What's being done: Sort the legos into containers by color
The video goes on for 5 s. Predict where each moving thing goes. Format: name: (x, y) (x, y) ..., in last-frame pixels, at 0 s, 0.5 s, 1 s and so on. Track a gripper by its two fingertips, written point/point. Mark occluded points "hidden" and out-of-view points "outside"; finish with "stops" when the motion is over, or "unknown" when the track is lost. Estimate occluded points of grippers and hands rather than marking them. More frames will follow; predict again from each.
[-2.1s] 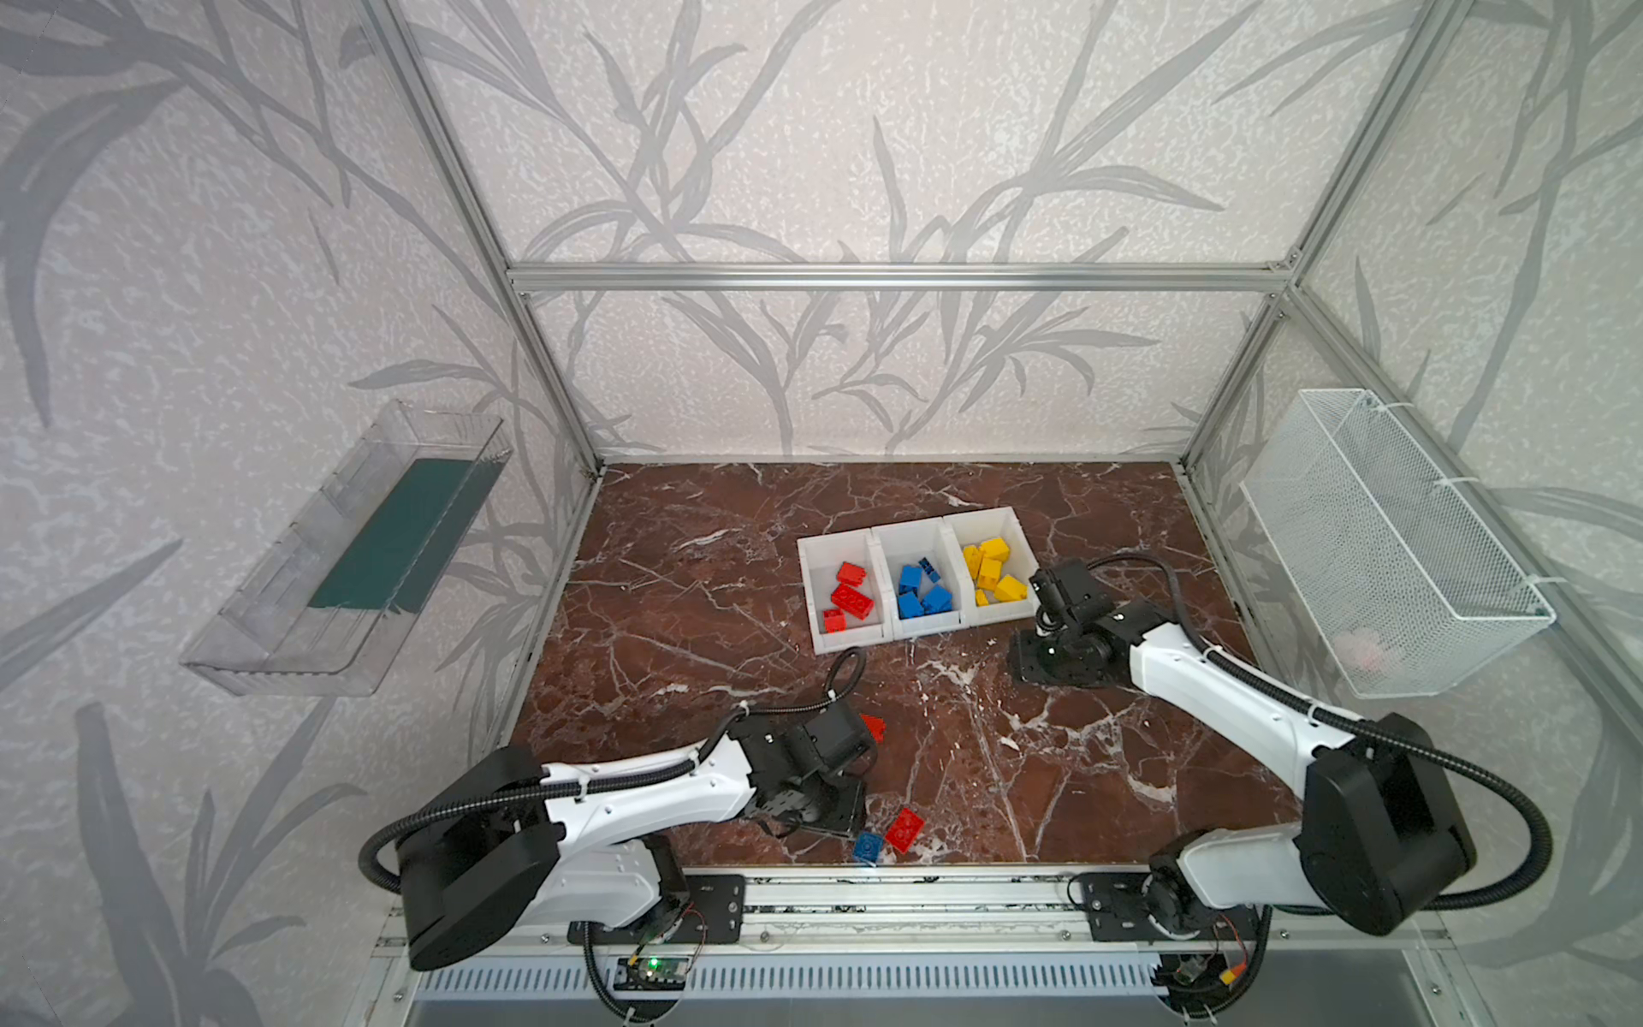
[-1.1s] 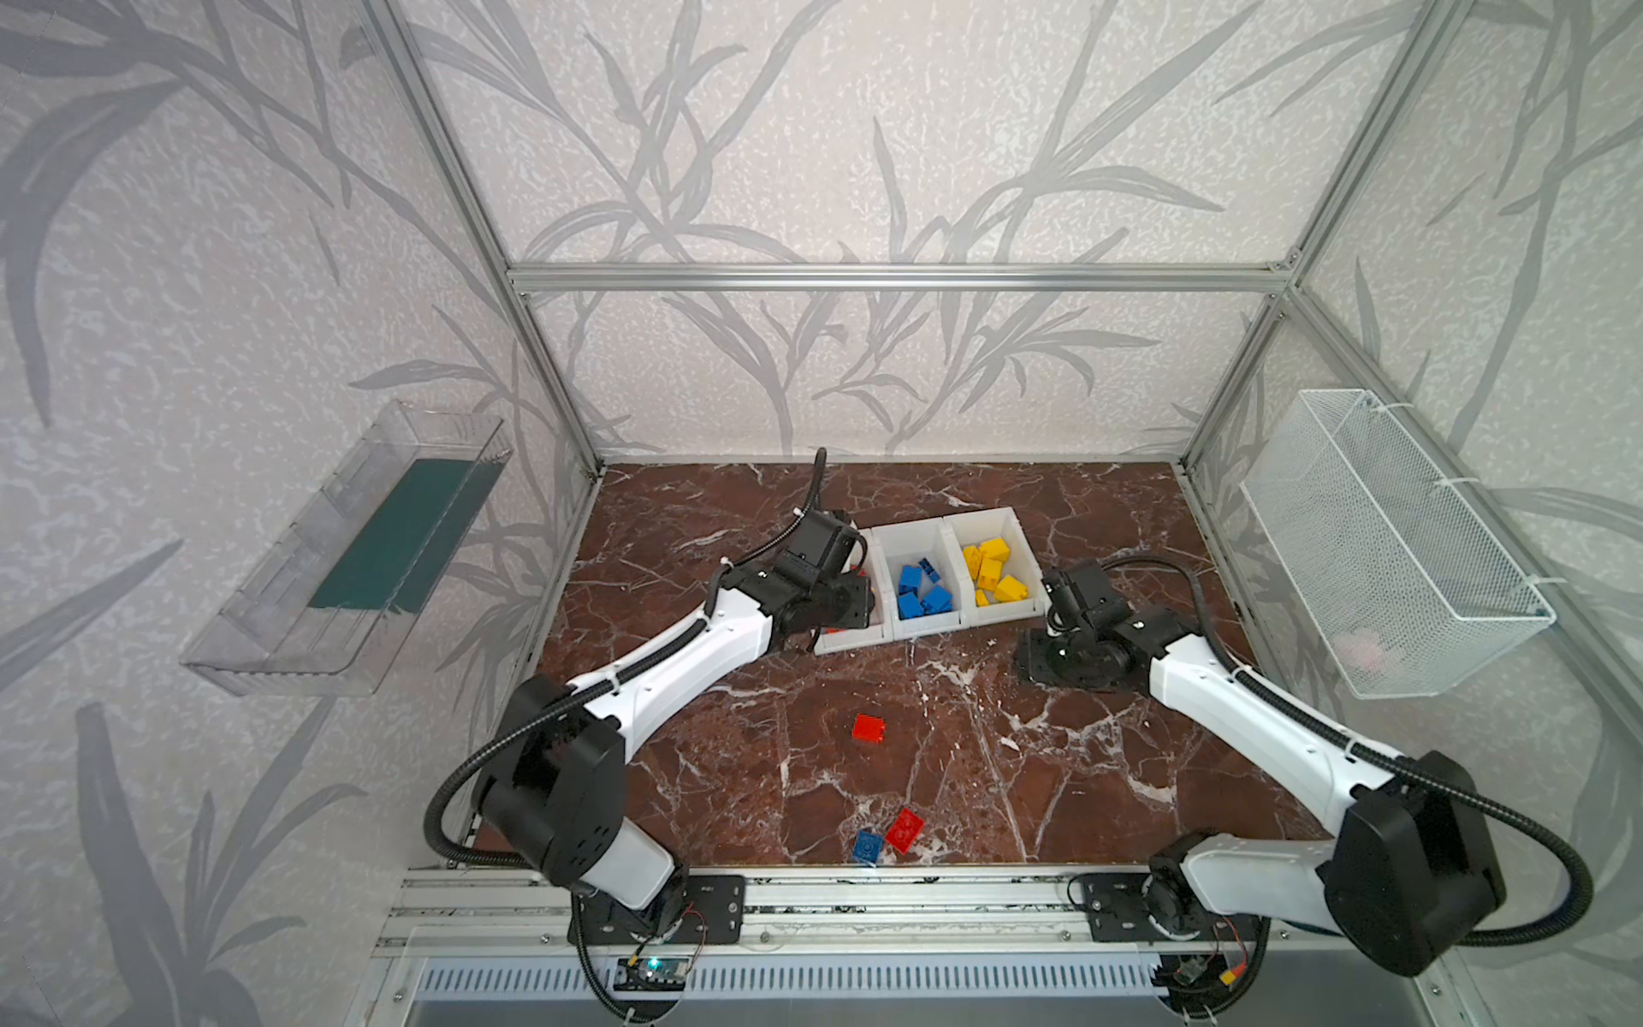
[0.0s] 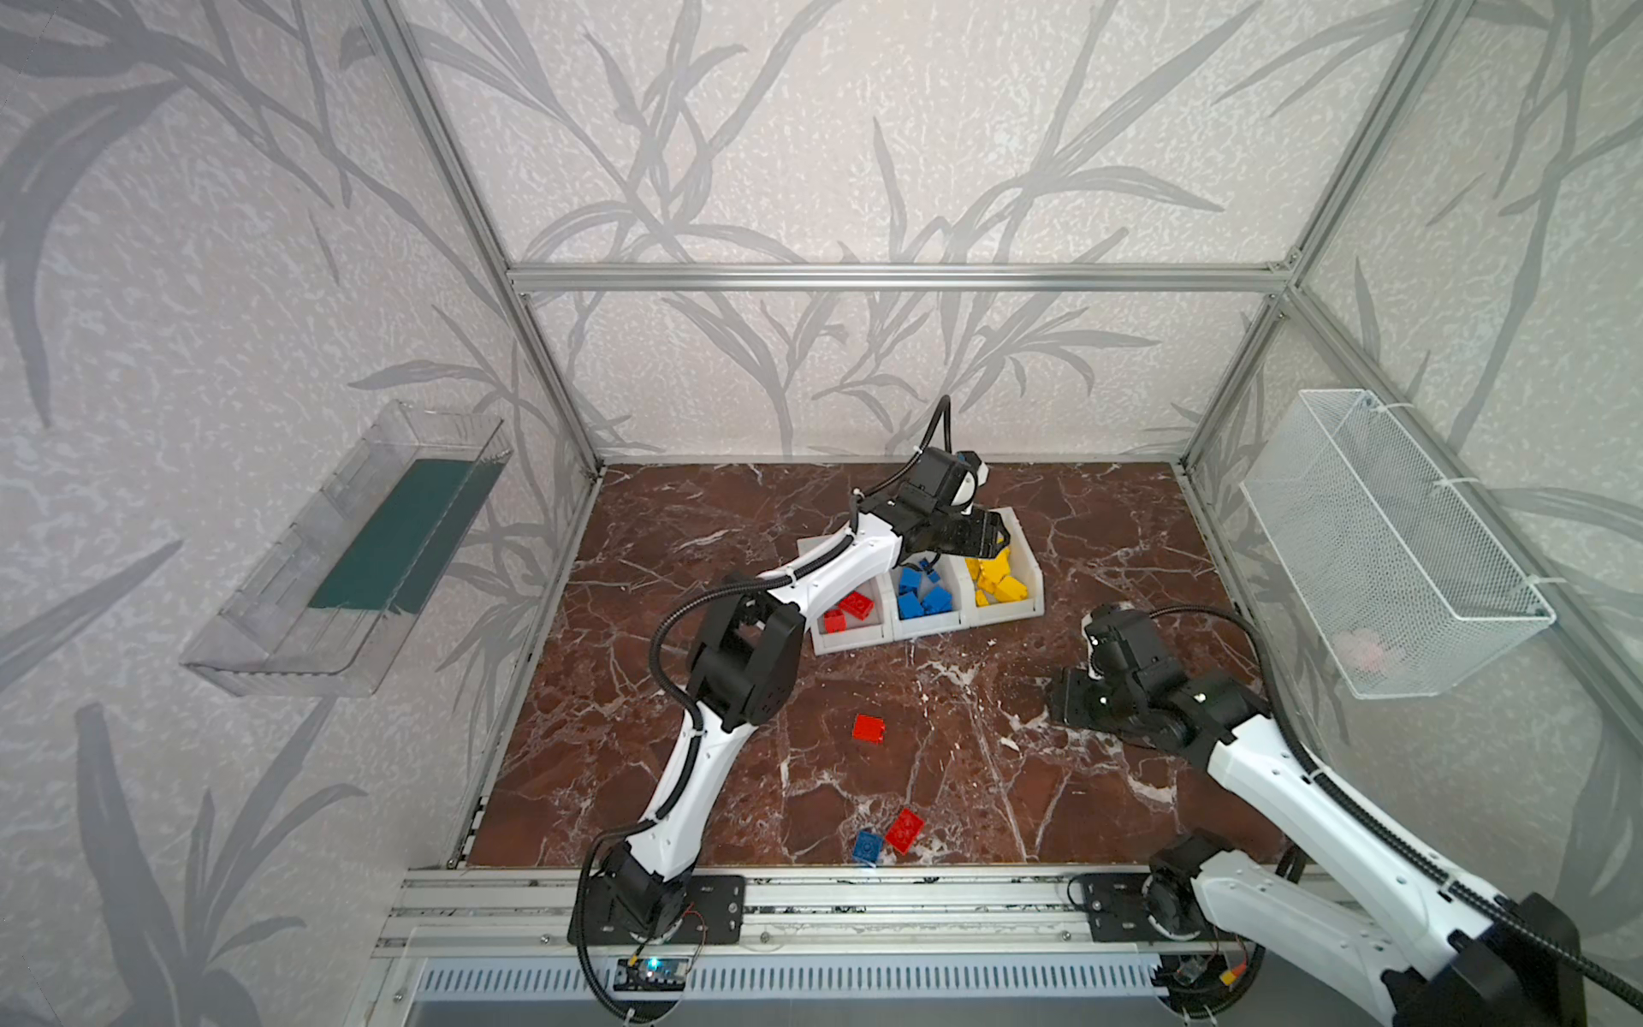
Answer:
red lego brick: (904, 829) (904, 829) (904, 829) (904, 829) hidden hidden hidden hidden (839, 596) (828, 607) (827, 608)
robot's left gripper: (978, 536)/(1010, 539) (961, 540)/(994, 543) (854, 551)/(888, 550) (787, 598)/(827, 595) (782, 602)/(822, 598) (781, 606)/(821, 602) (780, 610)/(820, 605) (762, 623)/(802, 617) (750, 656)/(791, 649) (762, 667)/(802, 661) (788, 699)/(828, 699)
robot's right gripper: (1045, 694)/(1083, 701) (1040, 703)/(1077, 709) (969, 790)/(1009, 776) (901, 845)/(937, 810) (890, 860)/(923, 821) (893, 854)/(919, 822) (902, 823)/(925, 797) (865, 619)/(891, 606) (843, 584)/(870, 574) (836, 581)/(872, 567) (900, 617)/(940, 606)

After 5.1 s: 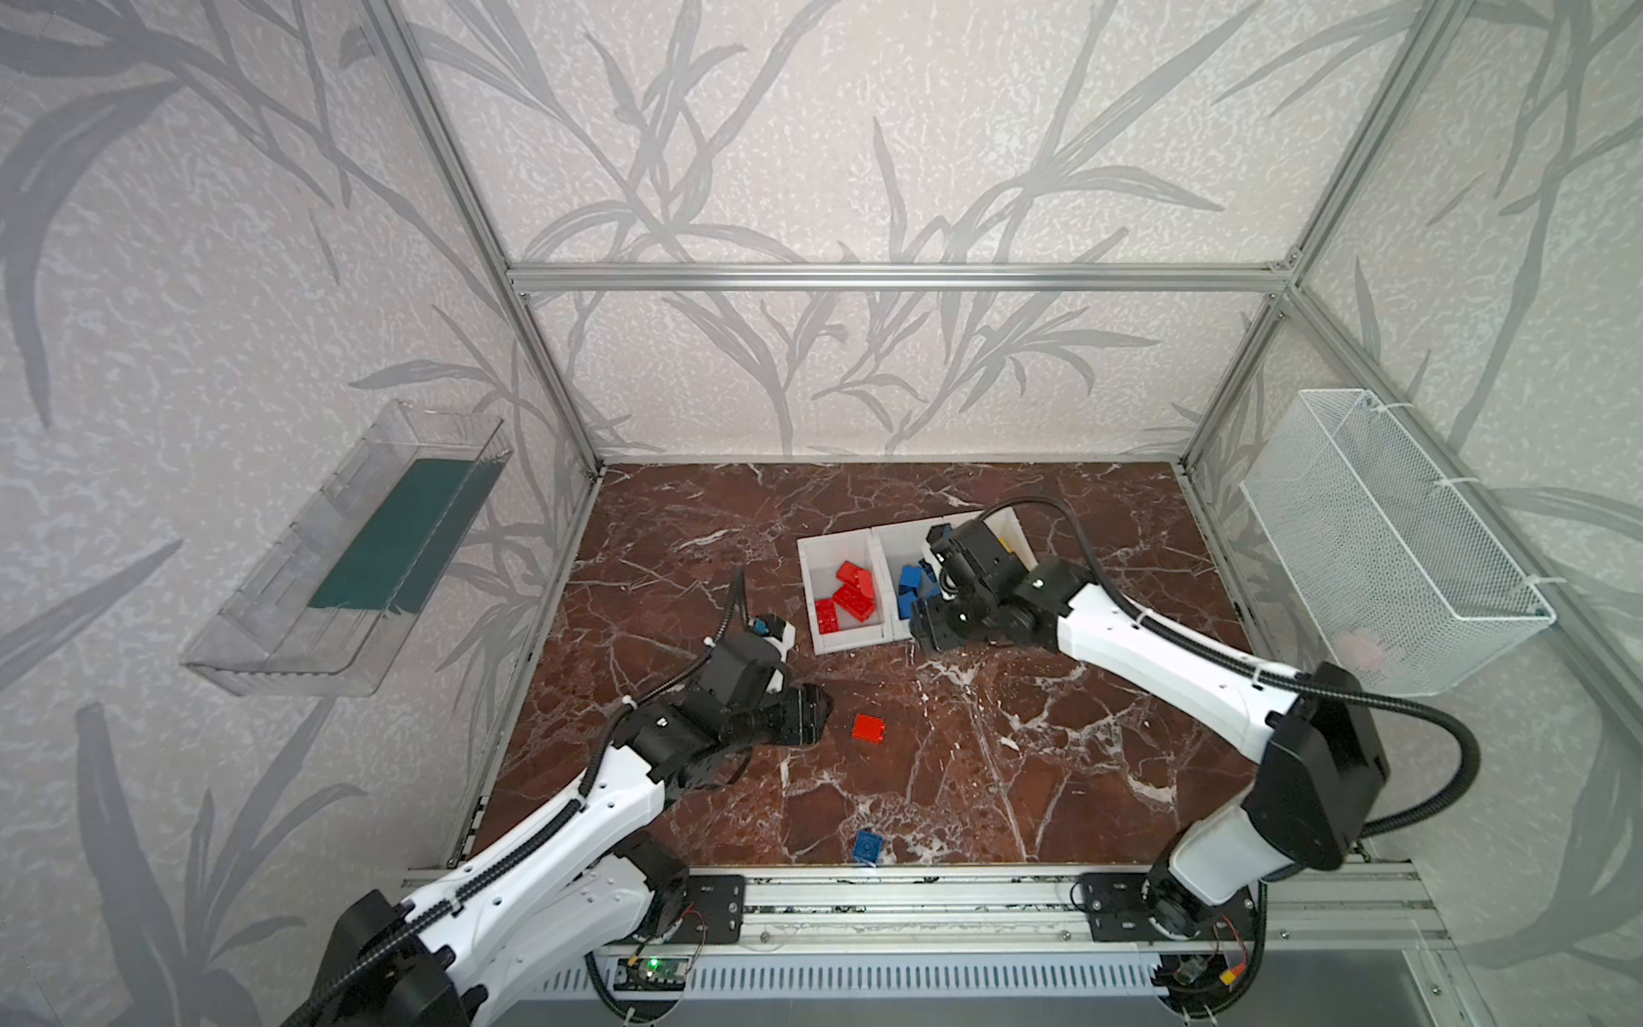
blue lego brick: (868, 845) hidden hidden hidden hidden hidden hidden hidden (927, 570) stops
robot's left gripper: (795, 706)/(835, 707) (832, 787)/(874, 799) (849, 827)/(888, 843) (864, 838)/(895, 853) (873, 841)/(892, 850) (938, 663)/(956, 671) (931, 565)/(949, 570) (914, 553)/(947, 561) (862, 549)/(897, 553) (783, 583)/(822, 581) (755, 623)/(796, 618)
robot's right gripper: (913, 628)/(954, 619) (979, 679)/(1024, 677) (997, 689)/(1042, 689) (1010, 690)/(1057, 693) (1025, 692)/(1071, 697) (1039, 685)/(1086, 691) (1053, 689)/(1101, 695) (1054, 691)/(1104, 697) (1025, 703)/(1070, 706) (925, 710)/(970, 704) (844, 723)/(888, 714)

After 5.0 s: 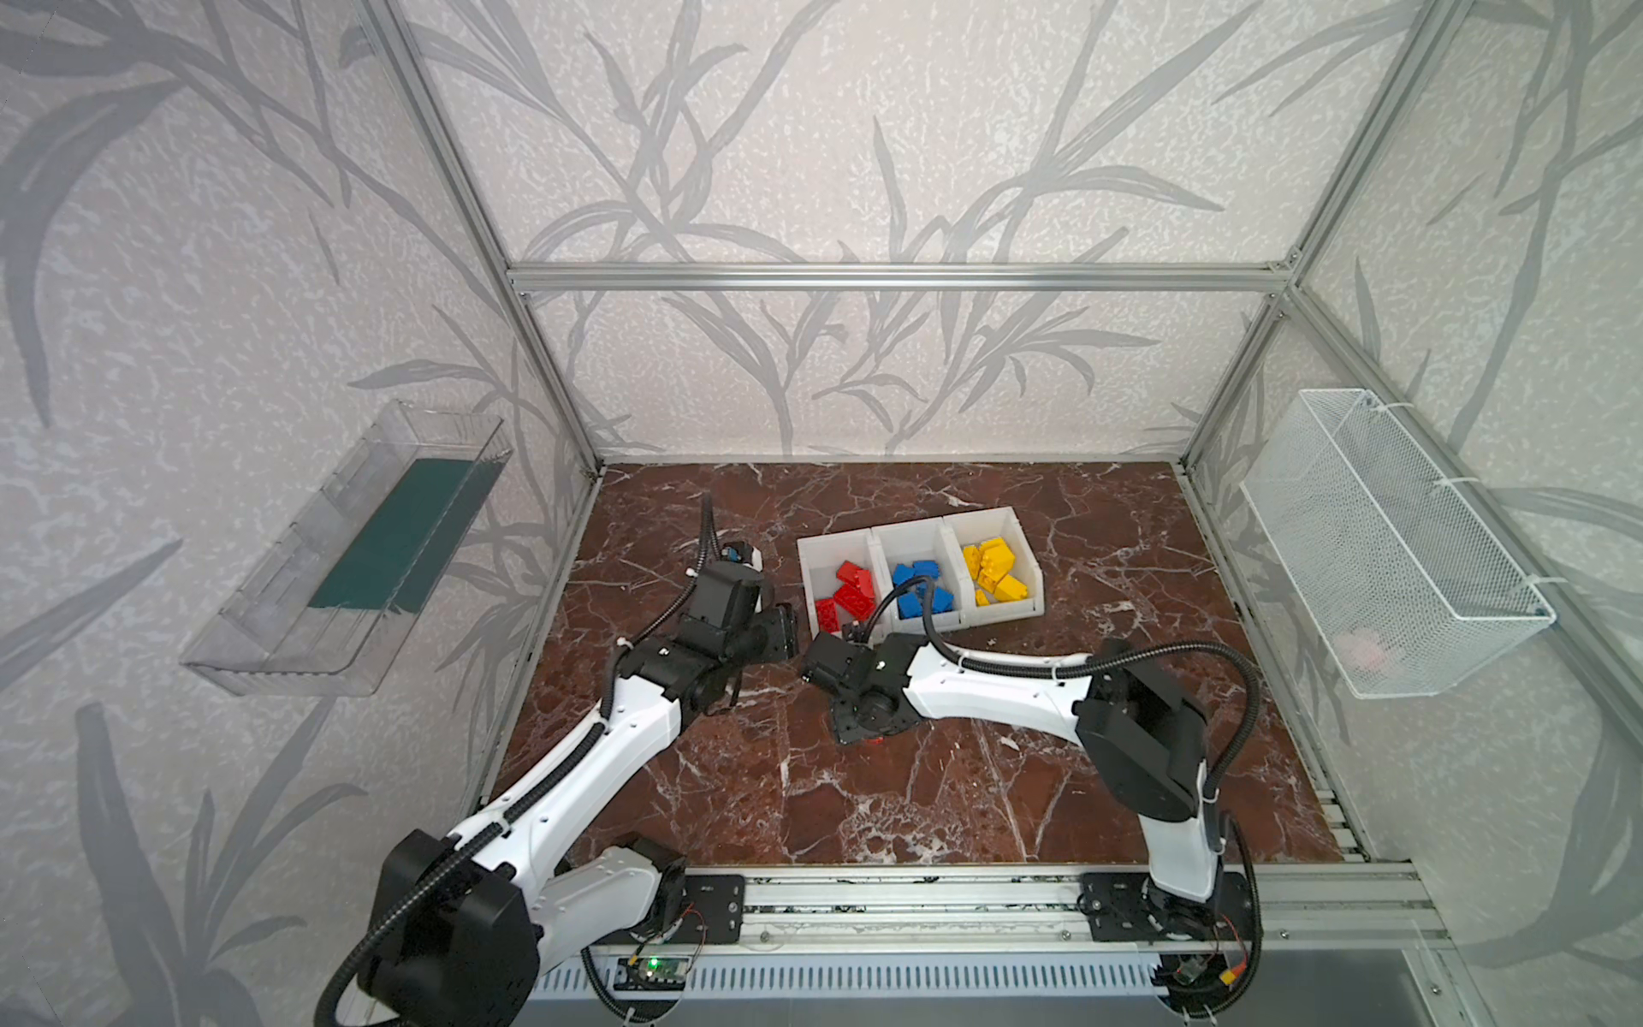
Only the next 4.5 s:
robot's left gripper: (755, 622)/(796, 618) (753, 631)/(794, 627) (754, 631)/(795, 626) (753, 631)/(794, 626) (751, 634)/(792, 629) (750, 639)/(791, 634) (731, 624)/(778, 620) (614, 621)/(680, 599) (631, 608)/(692, 595) (642, 600)/(703, 589)
robot's right gripper: (844, 723)/(888, 714) (857, 729)/(900, 719) (859, 732)/(891, 725) (863, 725)/(889, 719) (835, 566)/(860, 561) (814, 559)/(850, 551) (865, 563)/(907, 550) (1060, 584)/(1125, 582) (1066, 612)/(1127, 610) (1066, 603)/(1127, 602)

